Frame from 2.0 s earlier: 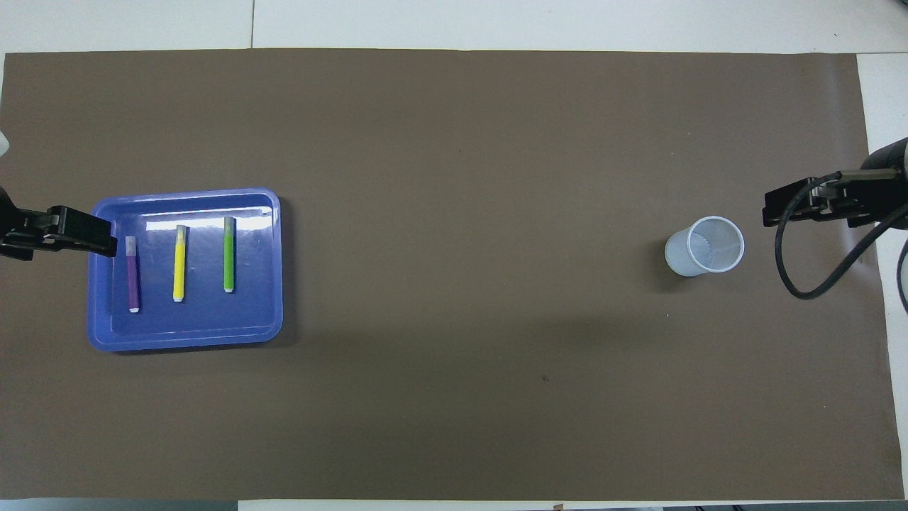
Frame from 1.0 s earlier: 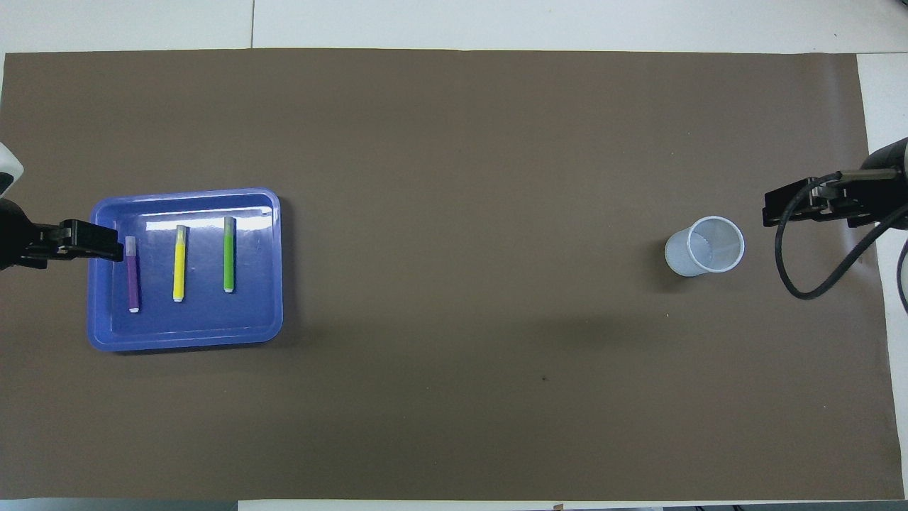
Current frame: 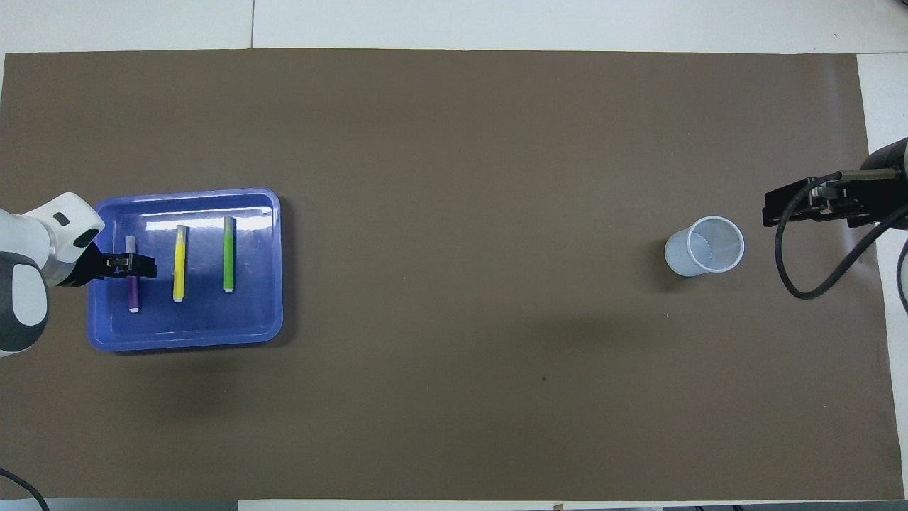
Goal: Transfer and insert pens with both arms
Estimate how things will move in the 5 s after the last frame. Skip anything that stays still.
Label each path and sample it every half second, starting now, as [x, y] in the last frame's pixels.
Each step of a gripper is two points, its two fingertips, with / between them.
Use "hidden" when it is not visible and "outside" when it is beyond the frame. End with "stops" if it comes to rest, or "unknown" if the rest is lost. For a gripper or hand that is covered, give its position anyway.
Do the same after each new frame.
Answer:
purple pen: [133, 274] [133, 274] [133, 274] [136, 274] [131, 266] [124, 260] [191, 228] [269, 210] [341, 212] [381, 233] [383, 234]
robot's left gripper: [150, 269]/[101, 272] [154, 265]/[114, 267] [149, 262]/[123, 263] [140, 259]/[131, 260] [129, 253]/[119, 253] [119, 240]/[110, 243] [185, 210]/[179, 220] [264, 204]/[263, 218] [338, 207]/[339, 221] [366, 231]/[369, 245] [380, 233]/[382, 246]
robot's right gripper: [849, 216]/[769, 216] [849, 216]/[769, 216] [849, 216]/[769, 216] [849, 216]/[769, 216] [849, 217]/[769, 217] [848, 218]/[769, 219] [803, 222]/[731, 220] [712, 224]/[649, 207] [560, 243]/[494, 210] [488, 247]/[420, 220] [455, 257]/[385, 235]

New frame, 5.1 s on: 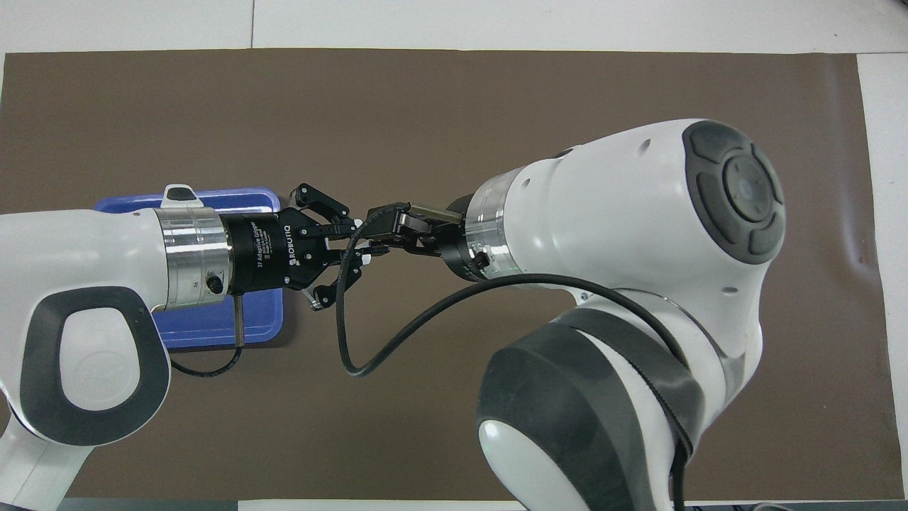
purple pen: [383, 234] [386, 236] [389, 236] [389, 237] [421, 231] [537, 218] [679, 222] [735, 227] [732, 239] [724, 246] [716, 250]
robot's left gripper: [379, 231]/[382, 245] [378, 229]/[381, 243] [378, 231]/[381, 244] [379, 231]/[382, 244] [366, 208]/[382, 273] [315, 205]/[326, 277] [248, 231]/[235, 295] [205, 256]/[168, 299] [182, 262]/[134, 276] [194, 258]/[149, 264] [194, 255]/[158, 258]
robot's right gripper: [450, 258]/[380, 237] [447, 238]/[377, 215] [428, 229]/[384, 215] [412, 224]/[398, 220] [435, 218]/[422, 214] [557, 203]/[544, 202] [710, 204]/[698, 206] [758, 214]/[747, 217] [751, 227]/[740, 230] [747, 234]/[737, 236] [749, 234]/[733, 237]

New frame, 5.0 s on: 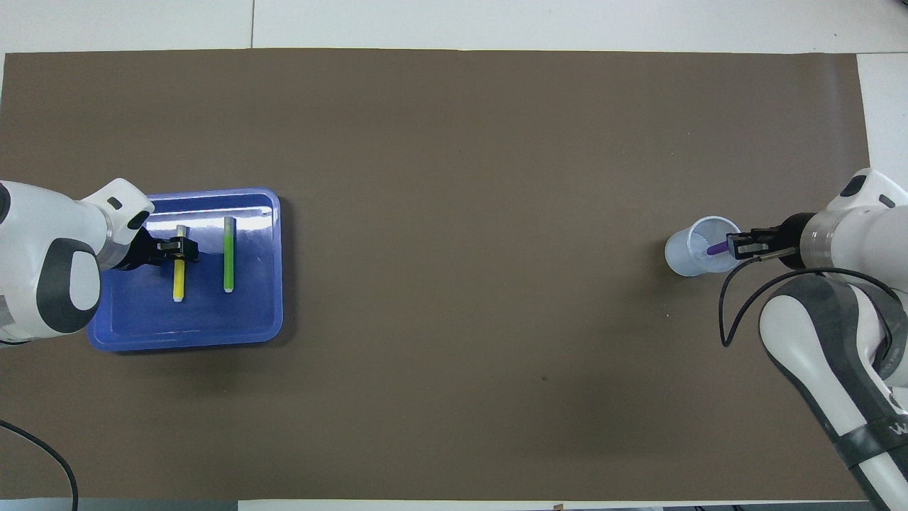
yellow pen: [180, 264] [178, 264] [174, 263] [171, 260] [171, 252] [209, 236] [294, 234] [391, 261] [426, 263] [421, 257] [419, 252]
robot's left gripper: [194, 255]/[158, 258] [187, 254]/[165, 256] [180, 254]/[172, 255] [166, 253]/[157, 254] [155, 243]/[146, 246] [197, 212]/[192, 223] [292, 223]/[290, 238] [388, 256]/[389, 270] [417, 258]/[421, 272] [413, 249]/[417, 262] [412, 243]/[417, 257]
robot's right gripper: [750, 234]/[731, 237] [784, 223]/[727, 233] [798, 208]/[733, 208] [826, 192]/[751, 190] [834, 200]/[757, 198] [836, 201]/[759, 199] [724, 204]/[657, 196] [567, 219]/[497, 200] [511, 238]/[439, 223] [493, 248]/[420, 236] [477, 237]/[425, 228]

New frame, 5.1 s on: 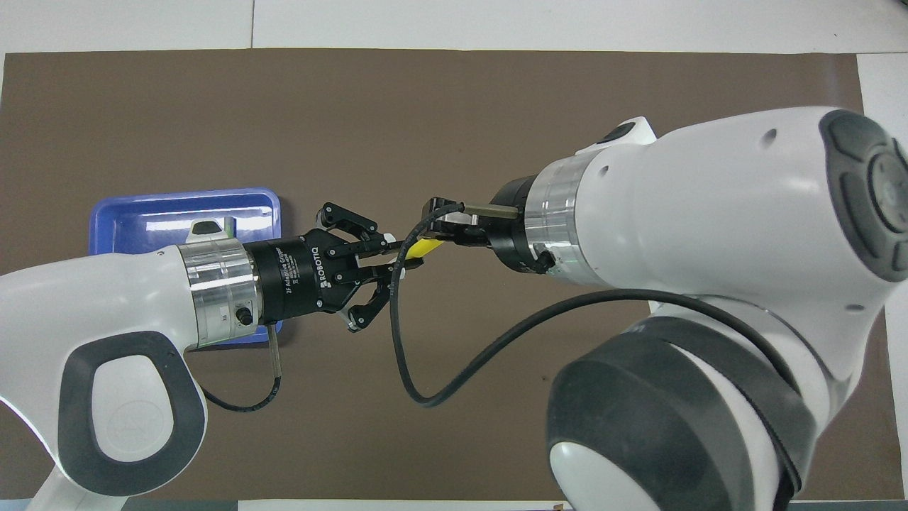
yellow pen: [418, 251] [417, 251] [465, 233] [583, 218] [702, 224] [736, 241] [728, 254] [717, 254] [707, 255] [704, 259] [702, 261]
robot's left gripper: [412, 243]/[417, 257] [413, 242]/[417, 255] [405, 226]/[421, 273] [360, 214]/[381, 286] [276, 237]/[278, 306] [217, 250]/[190, 310] [208, 252]/[161, 283] [241, 247]/[192, 260] [242, 245]/[196, 252] [239, 242]/[202, 247] [229, 242]/[218, 243]
robot's right gripper: [466, 235]/[429, 229] [445, 233]/[432, 231] [483, 214]/[470, 210] [613, 187]/[601, 187] [745, 206]/[733, 209] [763, 219]/[752, 222] [751, 240]/[740, 243] [737, 240]/[727, 243] [751, 237]/[717, 246] [777, 222]/[722, 233] [798, 209]/[733, 212]

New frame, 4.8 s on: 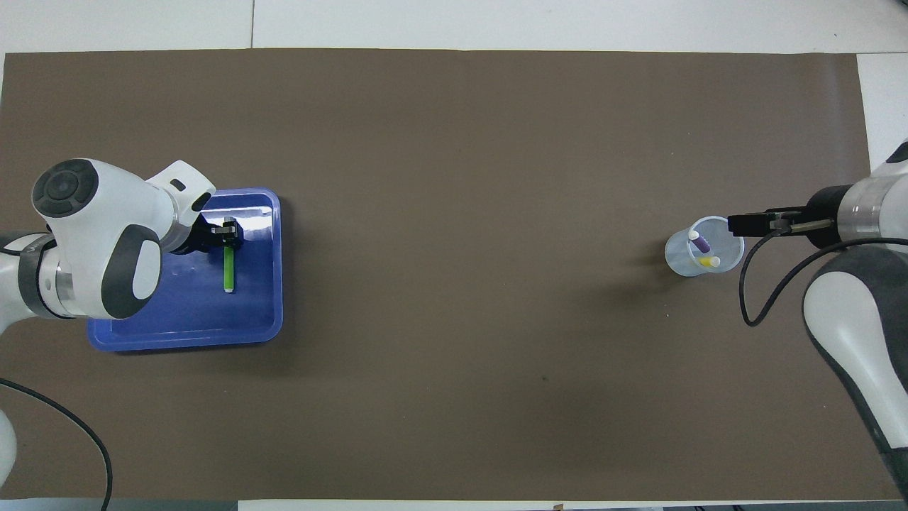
green pen: [230, 255] [224, 255] [211, 253] [200, 251] [221, 230] [311, 228] [409, 248] [472, 262] [467, 258] [462, 255] [460, 253]
robot's left gripper: [236, 242]/[206, 245] [228, 242]/[220, 243] [216, 240]/[207, 242] [205, 237]/[196, 240] [214, 210]/[207, 219] [302, 217]/[300, 232] [415, 249]/[415, 263] [456, 257]/[459, 270] [454, 253]/[457, 266] stops
robot's right gripper: [791, 215]/[731, 222] [782, 201]/[711, 202] [772, 204]/[695, 208] [782, 201]/[703, 203] [813, 203]/[732, 202] [822, 210]/[739, 208] [836, 215]/[753, 214] [767, 225]/[695, 221] [626, 233]/[554, 224] [542, 242]/[470, 237] [528, 242]/[461, 237]

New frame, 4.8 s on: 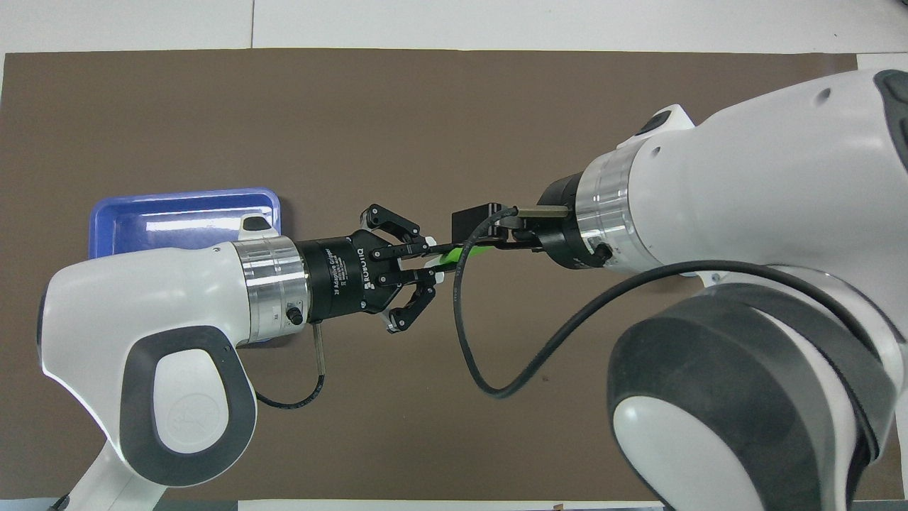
green pen: [461, 254] [460, 251] [461, 252] [507, 240] [621, 222] [704, 224] [720, 240] [725, 250] [717, 253] stops
robot's left gripper: [452, 247]/[455, 261] [450, 243]/[454, 256] [453, 245]/[456, 258] [436, 219]/[454, 278] [370, 191]/[393, 262] [304, 168]/[331, 235] [286, 162]/[313, 229] [277, 196]/[271, 263] [200, 228]/[156, 282] [89, 268]/[12, 291] [85, 265]/[4, 272]
robot's right gripper: [531, 241]/[460, 237] [504, 245]/[467, 242] [484, 247]/[470, 245] [505, 235]/[491, 234] [652, 211]/[639, 213] [755, 209]/[743, 212] [768, 229]/[756, 231] [742, 246]/[731, 248] [750, 241]/[719, 245] [784, 217]/[727, 223] [856, 200]/[785, 204]

